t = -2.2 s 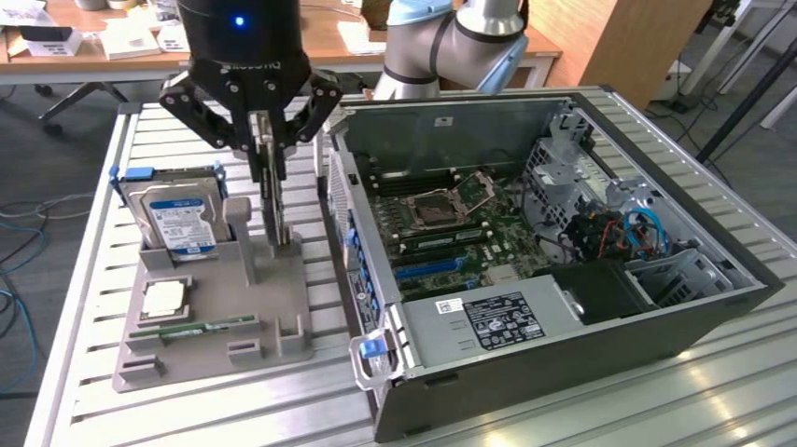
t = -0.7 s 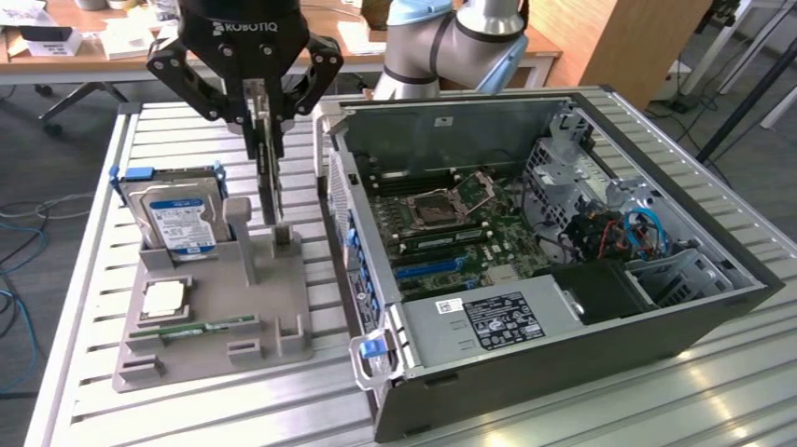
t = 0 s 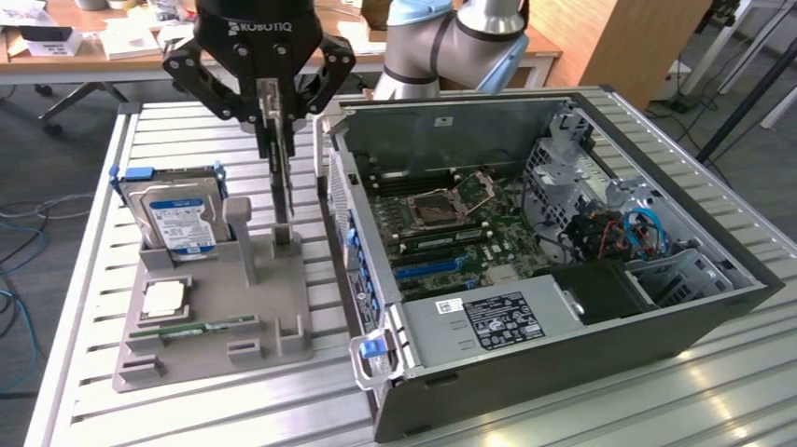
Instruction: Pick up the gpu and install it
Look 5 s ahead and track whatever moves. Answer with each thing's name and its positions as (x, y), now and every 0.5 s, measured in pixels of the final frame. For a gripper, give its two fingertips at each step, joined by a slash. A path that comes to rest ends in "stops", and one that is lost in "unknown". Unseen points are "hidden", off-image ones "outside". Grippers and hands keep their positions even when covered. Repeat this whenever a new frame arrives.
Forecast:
graphics card: (278, 156) (299, 154) (323, 151) (347, 149) (371, 147) (395, 144) (417, 142) (438, 140) (458, 138) (476, 136) (492, 135)
gripper: (282, 149)/(263, 151) (302, 148)/(283, 149) (323, 146)/(304, 147) (347, 144)/(330, 145) (371, 142)/(354, 143) (394, 140)/(377, 141) (416, 139)/(400, 140) (438, 137)/(422, 138) (459, 136)/(444, 137) (479, 134)/(464, 135) (497, 133)/(483, 134)

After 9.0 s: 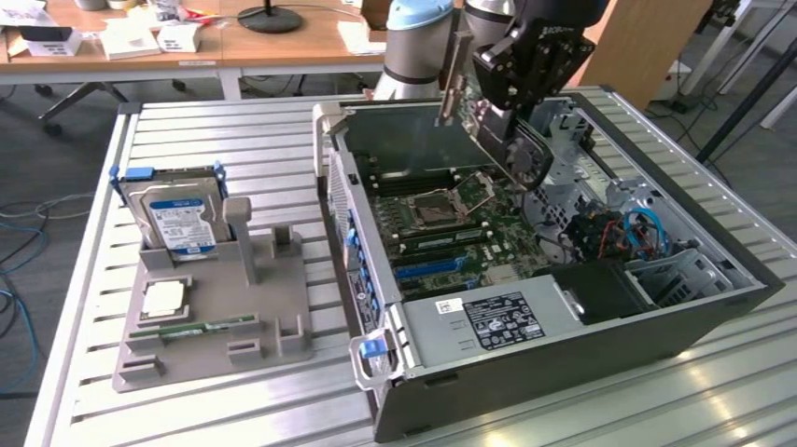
graphics card: (499, 132) (497, 132) (494, 132) (492, 132) (489, 132) (487, 133) (485, 134) (483, 135) (482, 136) stops

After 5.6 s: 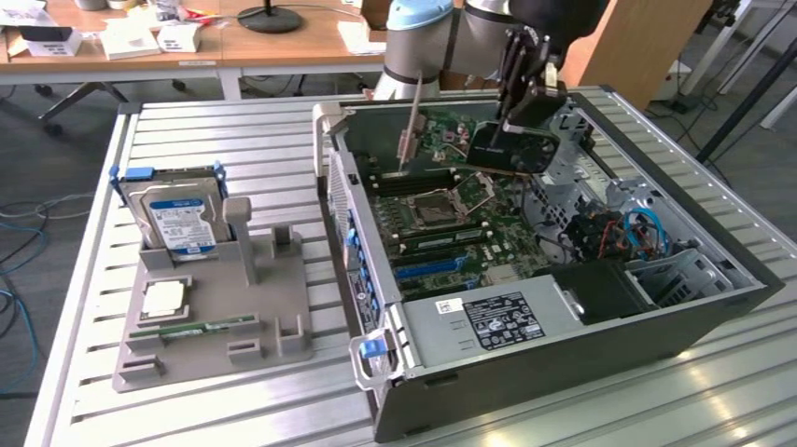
graphics card: (478, 143) (478, 145) (477, 147) (477, 149) (477, 151) (478, 151) (480, 154) (480, 156) (479, 159) (478, 161) (476, 165)
gripper: (494, 137)/(497, 146) (493, 138)/(497, 147) (492, 139)/(497, 149) (492, 140)/(498, 150) (491, 141)/(498, 151) (493, 142)/(500, 151) (495, 143)/(502, 153) (495, 145)/(501, 154) (494, 146)/(501, 155) (493, 152)/(499, 161) (491, 156)/(497, 166)

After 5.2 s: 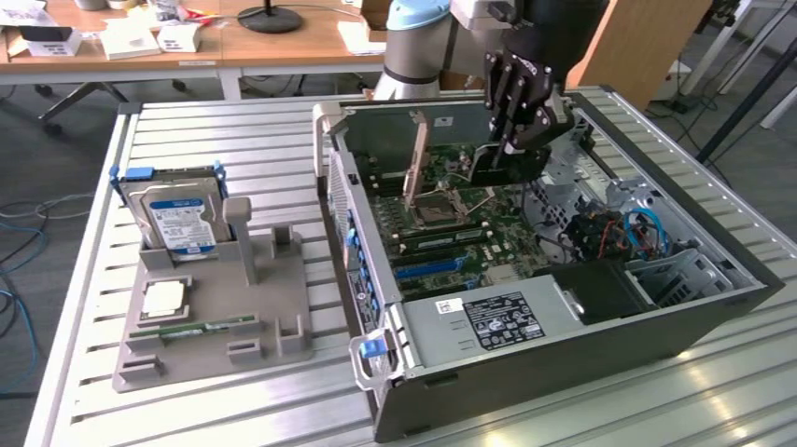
graphics card: (476, 166) (474, 170) (473, 175) (471, 181) (469, 187) (467, 193) (465, 199) (463, 204) (462, 209) stops
gripper: (491, 156)/(497, 166) (490, 158)/(496, 168) (488, 165)/(494, 174) (486, 171)/(492, 180) (484, 177)/(490, 186) (482, 183)/(488, 192) (480, 188)/(486, 198) (479, 194)/(484, 203) (477, 199)/(482, 208) stops

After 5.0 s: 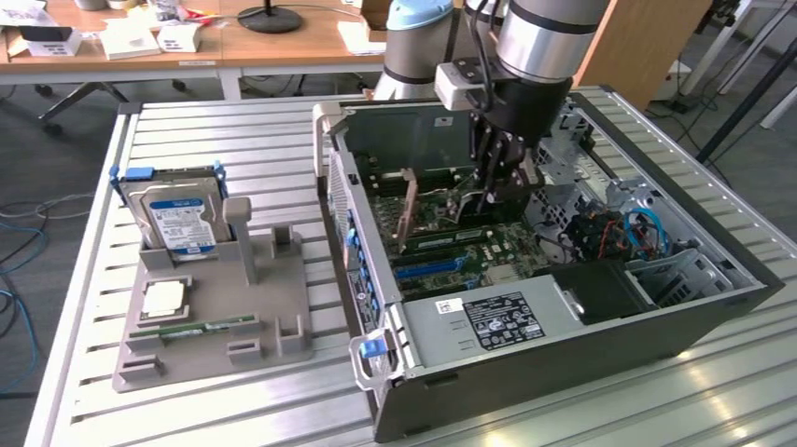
graphics card: (461, 211) (459, 216) (458, 219) (457, 222) (456, 225) (456, 227) (455, 229) (455, 231) stops
gripper: (476, 201)/(481, 210) (475, 206)/(480, 215) (473, 210)/(478, 219) (473, 212)/(477, 221) (472, 214)/(476, 224) (471, 217)/(476, 226) (470, 219)/(475, 229) (469, 221)/(474, 230) stops

